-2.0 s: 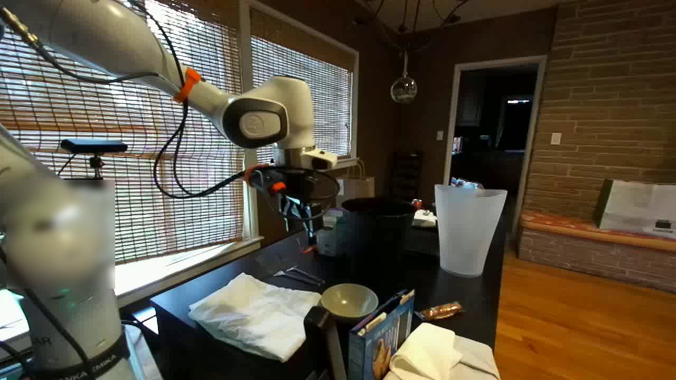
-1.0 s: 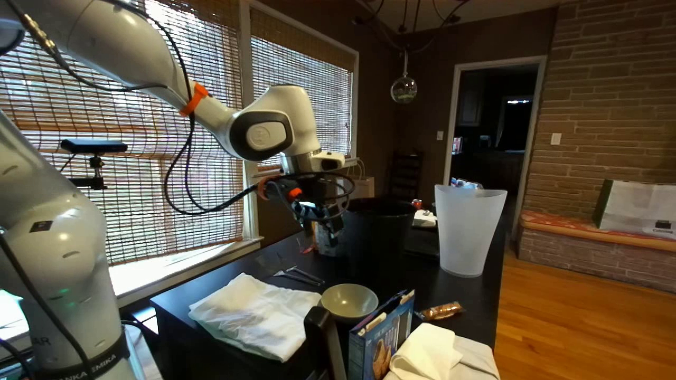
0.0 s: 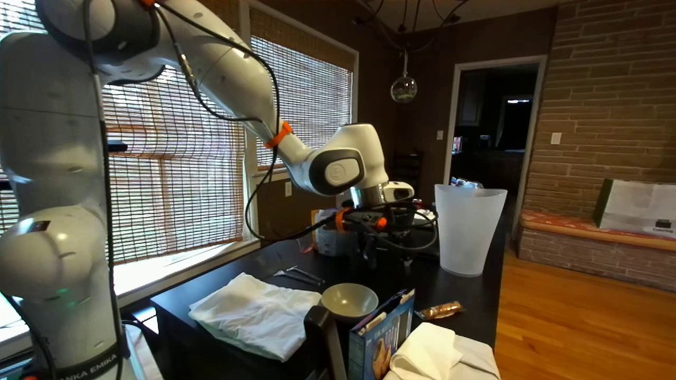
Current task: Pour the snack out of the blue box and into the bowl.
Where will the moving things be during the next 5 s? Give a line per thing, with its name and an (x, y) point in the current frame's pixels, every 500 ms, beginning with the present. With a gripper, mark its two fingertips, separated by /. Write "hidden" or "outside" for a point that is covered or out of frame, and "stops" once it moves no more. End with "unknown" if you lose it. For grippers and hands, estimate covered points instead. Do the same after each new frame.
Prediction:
blue snack box: (380, 343) (380, 343) (380, 343) (380, 343) (380, 344) (378, 346) (376, 348) (374, 347) (370, 345) (370, 342) (367, 307)
gripper: (406, 274)/(375, 268) (422, 281)/(392, 275) (419, 285)/(390, 277) (422, 296)/(395, 287) (423, 316)/(395, 305) (419, 328)/(395, 316) (417, 328)/(391, 314) (418, 333)/(395, 318) (404, 338)/(394, 331) (404, 336)/(395, 328) (405, 304)/(396, 295)

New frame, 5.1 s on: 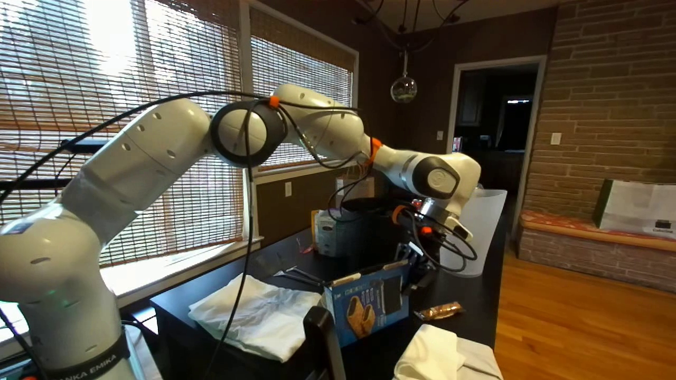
blue snack box: (367, 302) (370, 265) (366, 248) (358, 242) (352, 243) (347, 235) (339, 227) (336, 230) (334, 231) (331, 230) (339, 232)
gripper: (405, 296)/(397, 288) (405, 248)/(397, 239) (398, 230)/(389, 221) (381, 222)/(370, 214) (376, 222)/(365, 214) (367, 203)/(356, 197) (352, 197)/(340, 193) (349, 201)/(337, 196) (343, 200)/(331, 195) (344, 199)/(332, 195) (350, 203)/(338, 200)

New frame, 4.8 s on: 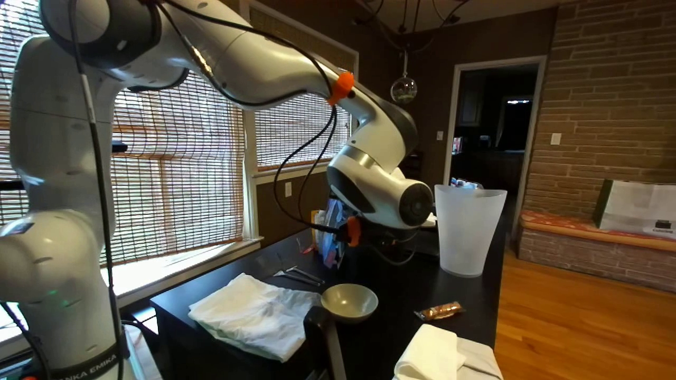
blue snack box: (335, 231) (345, 233) (348, 235) (349, 236) (349, 236) (349, 236) (340, 224) (328, 217) (317, 226) (326, 238) (332, 243)
gripper: (348, 201)/(336, 198) (357, 204)/(344, 201) (360, 206)/(348, 203) (360, 209)/(348, 206) (360, 208)/(348, 205) (360, 208)/(348, 205) (356, 193)/(344, 190) (335, 186)/(324, 184) (315, 196)/(305, 195) (316, 210)/(308, 211) (324, 217)/(319, 222)

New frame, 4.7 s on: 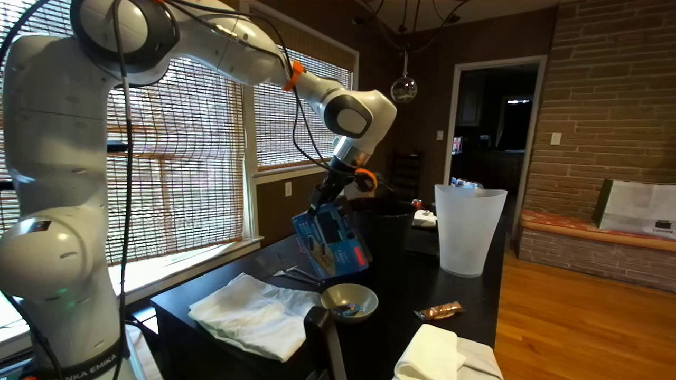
blue snack box: (332, 242) (332, 244) (333, 246) (334, 248) (337, 246) (336, 247) (336, 249) (334, 257) (337, 260) (340, 264) (343, 266)
gripper: (319, 213)/(312, 216) (326, 217)/(322, 223) (324, 221)/(320, 226) (313, 229)/(312, 234) (315, 233)/(316, 237) (315, 236)/(316, 240) (313, 238)/(315, 243) (312, 248)/(314, 252) (312, 254)/(315, 259) (315, 258)/(317, 263) (317, 259)/(318, 264)

